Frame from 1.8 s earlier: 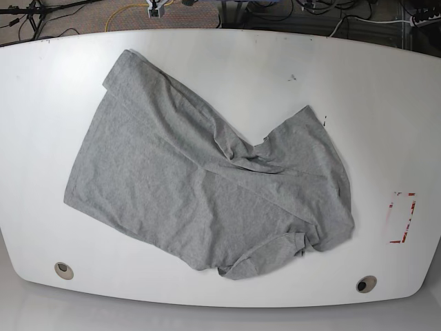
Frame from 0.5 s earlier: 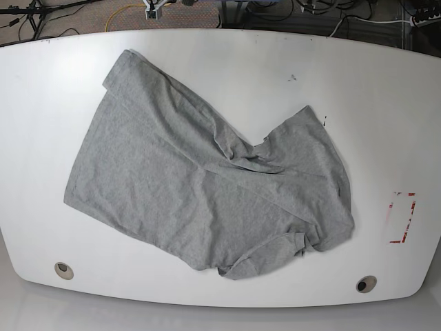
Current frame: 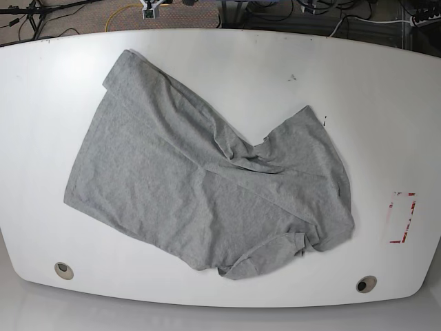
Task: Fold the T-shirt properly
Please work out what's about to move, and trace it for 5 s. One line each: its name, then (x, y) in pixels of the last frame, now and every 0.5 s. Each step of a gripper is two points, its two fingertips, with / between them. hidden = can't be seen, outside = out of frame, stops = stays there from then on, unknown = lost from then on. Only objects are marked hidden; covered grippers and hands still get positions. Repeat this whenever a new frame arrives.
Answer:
robot's left gripper: outside (312, 1)/outside (312, 0)/outside outside outside outside (354, 2)/outside (374, 18)/(350, 15) (383, 45)/(359, 43) (388, 62)/(354, 60) (385, 70)/(351, 67)
robot's right gripper: (167, 3)/(165, 3) outside outside outside outside outside outside (163, 6)/(161, 7) (162, 31)/(159, 32) (161, 51)/(158, 51) (162, 64)/(159, 65)

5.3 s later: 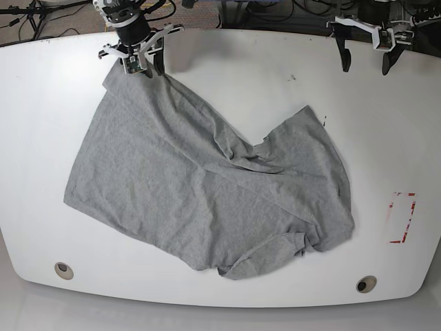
gray T-shirt: (205, 175) (205, 175) (205, 175) (205, 175) (205, 175) (205, 175) (205, 175) (205, 175) (205, 175) (210, 171) (219, 163)
robot's left gripper: (382, 77)/(348, 74) (366, 82)/(330, 78) (367, 114)/(323, 111) (392, 163)/(353, 173) (387, 186)/(355, 201) (366, 186)/(334, 198) (359, 190)/(328, 200) (329, 194)/(324, 195) (331, 194)/(329, 195) (352, 174)/(350, 175) (372, 170)/(370, 170)
robot's right gripper: (160, 74)/(153, 76) (162, 94)/(141, 100) (154, 106)/(127, 113) (153, 106)/(127, 114) (153, 106)/(127, 113) (153, 106)/(127, 113) (142, 105)/(116, 111) (125, 116)/(98, 120) (116, 120)/(90, 121) (99, 112)/(74, 110) (109, 107)/(85, 104)

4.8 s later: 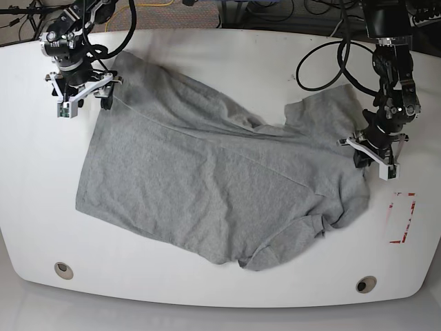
gray T-shirt: (216, 165) (225, 159) (227, 158) (227, 157) (228, 156) (228, 152) (228, 152) (228, 157) stops
robot's left gripper: (362, 172)/(360, 172) (381, 166)/(379, 167) (380, 162)/(378, 162) (378, 151)/(376, 151) (377, 143)/(375, 143) (375, 132)/(372, 132) (372, 147)/(369, 147) (370, 196)/(368, 195) (371, 149)/(368, 149) (393, 112)/(364, 114) (377, 98)/(348, 99)
robot's right gripper: (104, 110)/(80, 107) (116, 100)/(93, 98) (129, 94)/(106, 93) (134, 85)/(113, 84) (123, 83)/(121, 83) (115, 80)/(114, 80) (111, 85)/(109, 85) (91, 129)/(90, 129) (89, 128)/(88, 128) (97, 102)/(96, 102) (98, 97)/(97, 97)

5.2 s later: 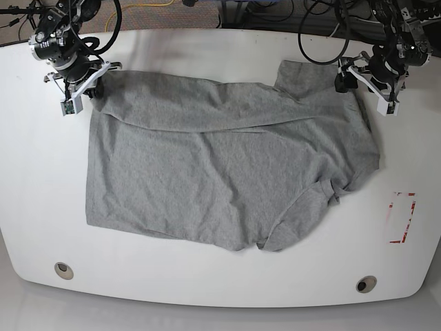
gray T-shirt: (228, 156) (227, 155) (227, 155) (227, 151) (230, 142) (235, 132) (238, 127) (241, 122) (244, 119) stops
robot's left gripper: (370, 96)/(341, 96) (364, 87)/(336, 86) (327, 92)/(324, 91) (336, 77)/(334, 76) (355, 68)/(353, 68) (370, 68)/(368, 67) (371, 71)/(368, 70) (384, 70)/(382, 69) (386, 70)/(384, 69) (386, 70)/(384, 69) (395, 79)/(376, 69)
robot's right gripper: (98, 97)/(97, 97) (99, 94)/(97, 94) (99, 92)/(97, 92) (103, 81)/(96, 82) (114, 62)/(95, 63) (114, 60)/(96, 62) (105, 66)/(104, 66) (106, 56)/(106, 56) (118, 52)/(96, 54) (123, 55)/(100, 57) (123, 74)/(100, 77)

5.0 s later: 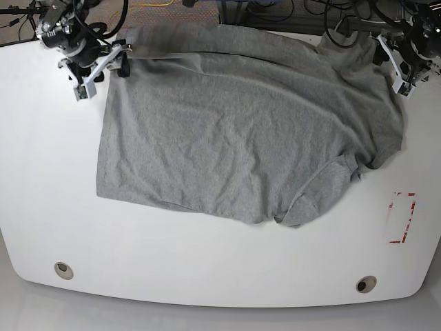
gray T-shirt: (245, 119) (245, 119) (244, 126) (243, 133) stops
robot's left gripper: (396, 79)/(376, 69) (410, 95)/(389, 86) (410, 95)/(389, 87) (402, 109)/(381, 100) (364, 156)/(342, 151) (349, 169)/(328, 165) (345, 171)/(326, 168) (349, 187)/(343, 187) (369, 208)/(364, 208) (398, 228)/(390, 229) (407, 236)/(385, 237)
robot's right gripper: (125, 77)/(103, 80) (135, 89)/(133, 89) (130, 110)/(128, 110) (120, 128)/(119, 128) (118, 126)/(117, 126) stops

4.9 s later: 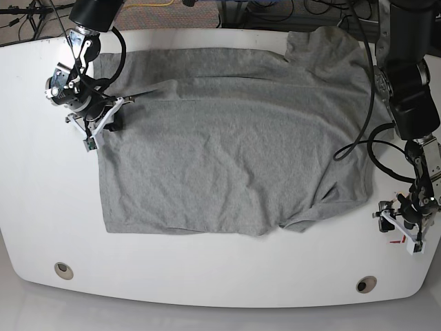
gray T-shirt: (240, 135) (240, 135) (239, 134) (238, 134) (238, 134) (239, 134) (239, 134) (239, 134) (239, 133) (240, 126) (243, 114)
robot's left gripper: (405, 235)/(385, 237) (392, 207)/(366, 202) (401, 162)/(375, 156) (413, 117)/(388, 113) (408, 102)/(384, 100) (409, 100)/(385, 98) (403, 86)/(381, 87) (387, 77)/(366, 78) (367, 91)/(351, 92) (362, 73)/(360, 72) (370, 77)/(367, 76)
robot's right gripper: (118, 126)/(117, 126) (122, 120)/(102, 124) (110, 110)/(79, 113) (108, 70)/(78, 72) (116, 65)/(89, 65) (128, 71)/(107, 72) (120, 70)/(118, 70) (120, 70)/(118, 70) (120, 69)/(119, 69) (117, 58)/(116, 59) (120, 57)/(118, 58)

